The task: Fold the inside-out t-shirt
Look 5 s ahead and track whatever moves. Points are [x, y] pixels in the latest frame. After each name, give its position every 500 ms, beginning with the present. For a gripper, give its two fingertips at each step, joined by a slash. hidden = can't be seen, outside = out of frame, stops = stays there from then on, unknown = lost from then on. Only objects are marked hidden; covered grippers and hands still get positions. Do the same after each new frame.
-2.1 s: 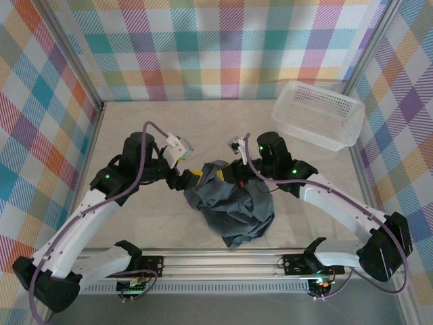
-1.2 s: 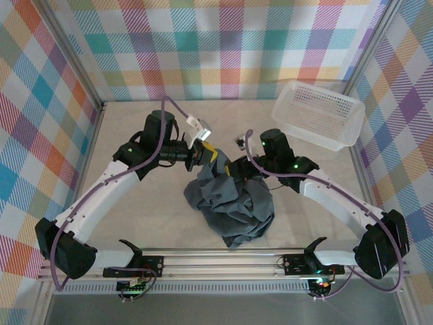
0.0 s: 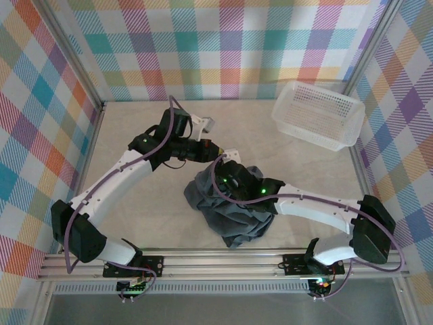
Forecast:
grey-blue t-shirt: [230, 201] [228, 205] [225, 205] [222, 205] [226, 195] [237, 162] [223, 181] stops
robot's left gripper: [221, 154]/[221, 154] [185, 155]/[190, 155] [157, 151]/[172, 150] [202, 169]/[217, 169] [226, 161]/[227, 161] [196, 138]/[196, 138] [186, 164]/[197, 164] [212, 162]/[222, 160] [218, 152]/[218, 152] [176, 204]/[188, 203] [223, 170]/[239, 175]
robot's right gripper: [219, 172]/[220, 171] [187, 189]/[187, 189] [215, 158]/[223, 157] [243, 175]/[254, 176] [248, 160]/[248, 160] [245, 163]/[246, 163] [237, 166]/[247, 166] [232, 166]/[244, 167] [246, 153]/[259, 155] [236, 168]/[249, 168] [247, 177]/[247, 177]

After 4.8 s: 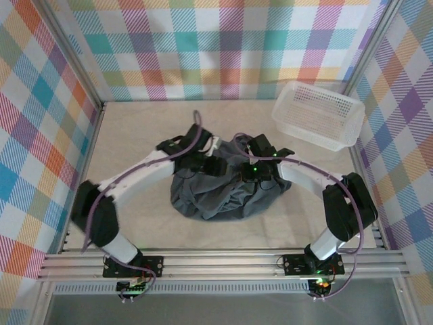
grey-blue t-shirt: [225, 181] [225, 181] [227, 183] [229, 185] [231, 187] stops
robot's left gripper: [211, 167]/[224, 170] [232, 171]/[236, 173] [232, 162]/[233, 162] [229, 168]/[230, 168] [209, 161]/[217, 162] [224, 165]/[237, 174] [237, 167]/[237, 167] [235, 161]/[235, 161] [235, 161]/[236, 160] [226, 155]/[231, 153] [193, 151]/[203, 150]
robot's right gripper: [244, 177]/[247, 177] [248, 171]/[248, 171] [258, 176]/[266, 177] [241, 165]/[246, 163] [241, 163]/[241, 163] [236, 163]/[236, 163] [244, 158]/[245, 158] [248, 175]/[253, 173] [236, 168]/[246, 157] [232, 169]/[232, 169] [235, 157]/[235, 157]

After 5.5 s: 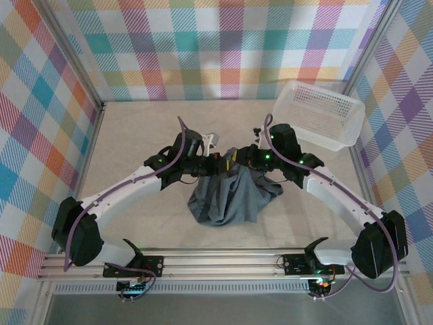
robot's left gripper: [228, 166]/[228, 166] [214, 185]/[214, 185] [203, 184]/[214, 189] [232, 157]/[235, 159] [225, 149]/[226, 149] [231, 157]/[231, 157] [221, 152]/[222, 152] [211, 158]/[220, 160] [232, 163]/[239, 169] [231, 153]/[231, 153] [226, 147]/[226, 147]
robot's right gripper: [234, 157]/[235, 157] [249, 155]/[249, 156] [250, 148]/[250, 148] [238, 153]/[239, 153] [251, 179]/[254, 181] [241, 180]/[255, 176] [233, 174]/[233, 174] [234, 173]/[234, 173] [231, 179]/[231, 179] [243, 172]/[243, 172] [243, 181]/[253, 175]

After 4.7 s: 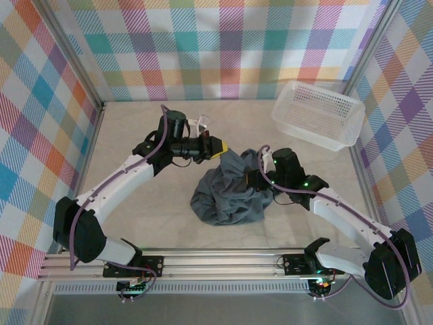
robot's left gripper: [226, 148]/[226, 148] [226, 147]/[226, 147] [230, 137]/[230, 137] [216, 141]/[221, 138] [209, 164]/[212, 165] [224, 159]/[228, 156] [217, 150]/[217, 150] [228, 160]/[228, 160] [229, 157]/[229, 157] [224, 159]/[225, 159] [213, 154]/[213, 154]
robot's right gripper: [248, 176]/[250, 176] [240, 170]/[252, 162] [226, 168]/[233, 162] [228, 160]/[228, 160] [230, 160]/[230, 160] [230, 159]/[230, 159] [250, 159]/[250, 159] [248, 168]/[254, 165] [234, 174]/[245, 171] [243, 166]/[243, 166] [242, 160]/[242, 160]

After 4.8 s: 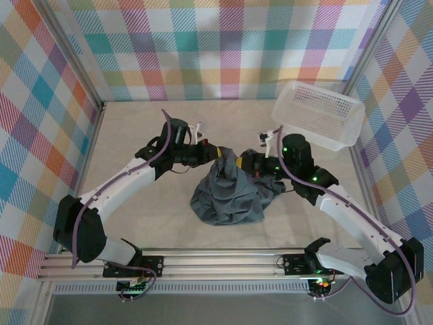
robot's left gripper: [219, 154]/[219, 154] [212, 160]/[212, 160] [238, 177]/[238, 177] [238, 172]/[238, 171] [237, 170]/[238, 170] [222, 158]/[222, 158] [208, 159]/[208, 159] [226, 160]/[226, 160] [239, 147]/[247, 149] [212, 175]/[222, 174] [217, 173]/[217, 173]
robot's right gripper: [238, 161]/[238, 161] [245, 162]/[246, 162] [264, 184]/[270, 187] [252, 173]/[264, 179] [256, 173]/[262, 177] [275, 181]/[275, 181] [275, 175]/[275, 175] [286, 186]/[290, 187] [271, 175]/[279, 177] [245, 173]/[252, 174] [265, 165]/[265, 165]

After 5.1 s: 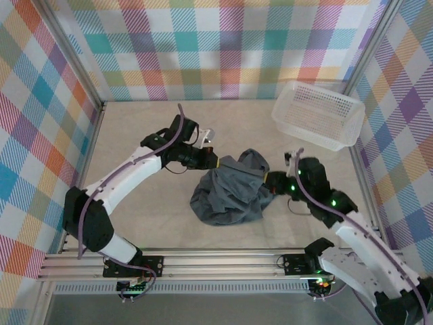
grey-blue t-shirt: [234, 189] [235, 190] [235, 191] [235, 192] [234, 192] [234, 192] [235, 191] [228, 180] [209, 156] [189, 131] [204, 149]
robot's left gripper: [218, 166]/[218, 166] [213, 216]/[220, 220] [209, 195]/[218, 199] [210, 194]/[220, 198] [211, 193]/[221, 197] [211, 193]/[221, 197] [187, 187]/[200, 186] [198, 211]/[211, 207] [195, 186]/[195, 185] [129, 77]/[130, 77] [175, 31]/[176, 31]
robot's right gripper: [266, 176]/[266, 176] [272, 199]/[281, 204] [243, 197]/[249, 198] [238, 199]/[240, 200] [239, 205]/[243, 206] [240, 204]/[240, 204] [257, 171]/[257, 171] [262, 170]/[262, 170] [269, 162]/[269, 162] [298, 126]/[298, 126] [303, 125]/[303, 125]

